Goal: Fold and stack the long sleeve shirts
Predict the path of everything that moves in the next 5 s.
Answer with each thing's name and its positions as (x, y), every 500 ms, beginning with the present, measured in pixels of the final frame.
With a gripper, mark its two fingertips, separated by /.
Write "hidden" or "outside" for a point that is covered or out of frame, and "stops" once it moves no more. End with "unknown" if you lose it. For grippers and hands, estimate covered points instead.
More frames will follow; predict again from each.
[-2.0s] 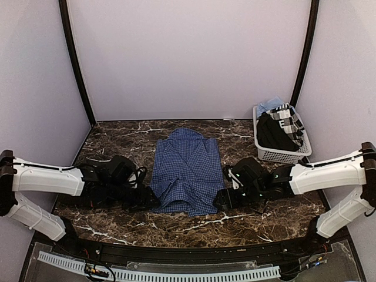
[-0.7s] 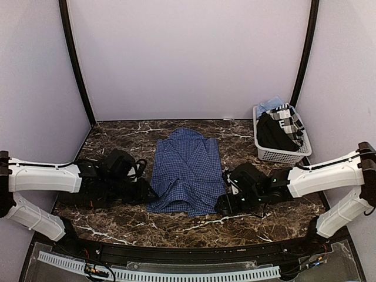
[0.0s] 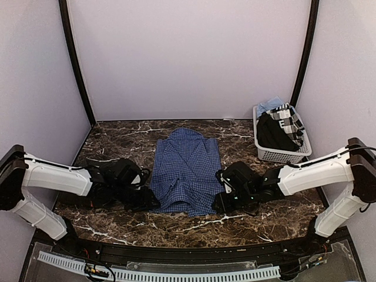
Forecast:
robot's left gripper: (152, 208)/(160, 205) (161, 198)/(162, 198) (166, 186)/(166, 186) (167, 177)/(167, 177) (168, 176)/(169, 176) (169, 176)/(169, 175) (166, 167)/(166, 166) (158, 160)/(166, 152) (152, 152)/(162, 144) (152, 169)/(155, 167) (159, 179)/(161, 178)
robot's right gripper: (212, 207)/(221, 205) (214, 202)/(214, 202) (208, 186)/(208, 186) (207, 183)/(219, 181) (208, 205)/(223, 200) (211, 200)/(212, 200) (209, 172)/(209, 172) (204, 161)/(216, 164) (206, 170)/(212, 170) (197, 177)/(200, 177) (198, 155)/(204, 154)

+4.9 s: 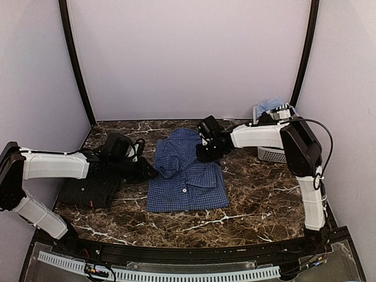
robot's left gripper: (156, 176)/(159, 174) (167, 173)/(172, 171) (166, 157)/(170, 154) (160, 147)/(165, 144) (155, 156)/(160, 153) (153, 157)/(158, 154) (151, 158)/(156, 155) (156, 160)/(161, 157) (183, 158)/(192, 157) (182, 162)/(192, 164) (183, 162)/(187, 163)
robot's right gripper: (199, 158)/(203, 158) (200, 146)/(212, 145) (218, 171)/(230, 169) (219, 168)/(222, 167) (214, 188)/(222, 186) (207, 191)/(216, 191) (206, 179)/(207, 179) (198, 167)/(198, 168) (209, 171)/(216, 172) (212, 185)/(220, 186) (209, 185)/(216, 187)

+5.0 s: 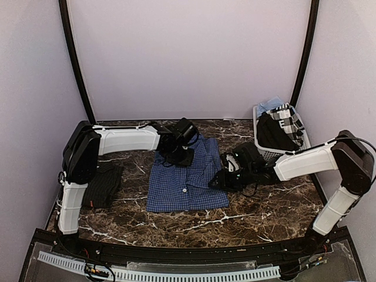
robot's left gripper: (183, 162)/(187, 163) (182, 162)/(186, 163) (179, 159)/(182, 159) (177, 158)/(177, 158) (178, 156)/(178, 156) (186, 157)/(186, 157) (183, 154)/(191, 154) (177, 140)/(189, 139) (168, 160)/(180, 159) (175, 161)/(184, 160) (181, 173)/(188, 172)
robot's right gripper: (209, 185)/(216, 187) (209, 189)/(215, 191) (209, 184)/(209, 184) (191, 163)/(192, 163) (183, 162)/(183, 162) (191, 148)/(200, 151) (202, 152)/(211, 153) (207, 160)/(215, 161) (209, 164)/(212, 164) (216, 157)/(217, 157) (217, 164)/(222, 165)

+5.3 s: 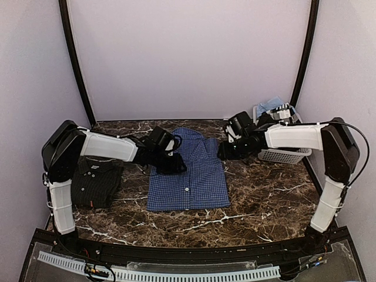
robot's left gripper: (179, 170)/(185, 169) (165, 165)/(171, 163) (163, 160)/(168, 159) (164, 152)/(169, 151) (158, 153)/(164, 152) (147, 173)/(153, 171) (143, 194)/(150, 192) (140, 204)/(147, 203) (141, 205)/(147, 203) (143, 208)/(150, 206) (147, 210)/(154, 208)
robot's right gripper: (217, 157)/(226, 156) (194, 174)/(204, 171) (195, 175)/(206, 172) (213, 159)/(219, 159) (211, 159)/(220, 159) (217, 166)/(225, 165) (219, 196)/(225, 195) (222, 204)/(229, 204) (227, 209)/(235, 209) (226, 207)/(232, 208) (224, 208)/(229, 208)

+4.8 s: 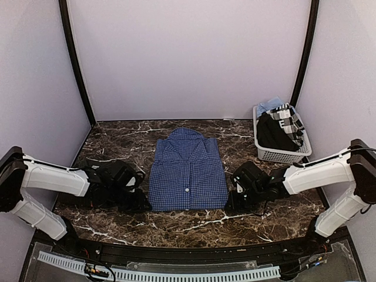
blue checked shirt: (187, 173) (187, 173) (188, 178) (188, 177) (188, 167) (189, 159) (192, 185) (192, 192) (190, 186) (189, 183) (189, 183)
robot's left gripper: (145, 210)/(152, 209) (152, 208)/(154, 208) (152, 210)/(153, 210) (149, 217)/(150, 217) (153, 160)/(154, 160) (163, 149)/(163, 148) (162, 165)/(163, 164) (157, 173)/(157, 173) (148, 165)/(155, 160) (155, 159)/(161, 156) (166, 166)/(168, 165)
robot's right gripper: (225, 208)/(230, 209) (224, 208)/(226, 208) (227, 212)/(228, 212) (230, 215)/(230, 215) (225, 152)/(225, 152) (214, 143)/(214, 143) (225, 172)/(226, 172) (230, 173)/(230, 173) (223, 158)/(231, 159) (213, 157)/(221, 157) (209, 167)/(216, 166)

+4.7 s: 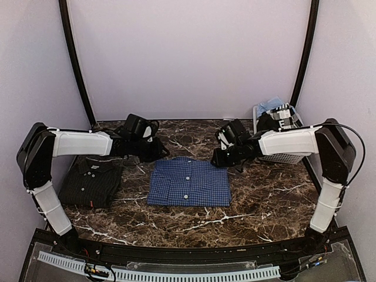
blue checked shirt: (189, 183) (189, 183) (189, 183) (189, 183) (189, 183) (189, 183) (190, 183) (190, 183) (188, 184) (181, 187) (177, 187)
robot's left gripper: (165, 155)/(169, 154) (159, 166)/(161, 165) (157, 165)/(160, 164) (152, 158)/(159, 154) (141, 172)/(152, 168) (145, 181)/(155, 177) (150, 183)/(160, 179) (158, 184)/(160, 183) (154, 186)/(155, 186) (147, 187)/(148, 187) (143, 183)/(144, 183)
robot's right gripper: (211, 163)/(218, 162) (212, 165)/(219, 166) (213, 164)/(223, 165) (208, 166)/(222, 166) (213, 167)/(226, 167) (217, 186)/(224, 185) (222, 201)/(228, 200) (220, 198)/(226, 197) (219, 184)/(225, 184) (218, 186)/(219, 186) (218, 191)/(219, 191)

